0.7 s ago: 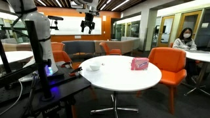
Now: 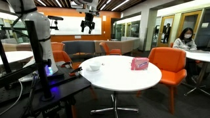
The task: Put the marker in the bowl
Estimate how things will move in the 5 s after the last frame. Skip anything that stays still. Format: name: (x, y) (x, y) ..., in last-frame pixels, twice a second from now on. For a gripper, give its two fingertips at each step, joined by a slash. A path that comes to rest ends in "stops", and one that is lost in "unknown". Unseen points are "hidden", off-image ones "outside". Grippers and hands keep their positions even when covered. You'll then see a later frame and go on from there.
white marker with red band: (101, 63) (101, 63) (101, 63) (101, 63) (101, 63) (101, 63) (101, 63) (100, 62) (98, 60) (95, 58) (94, 58)
gripper: (90, 34)/(83, 32) (96, 38)/(88, 38) (97, 45)/(89, 46) (98, 52)/(91, 53) (100, 58)/(94, 59) (100, 61)/(96, 62) (100, 63)/(98, 63) (100, 62)/(98, 62) (99, 57)/(98, 58) (94, 56)/(93, 56) (94, 56)/(92, 56)

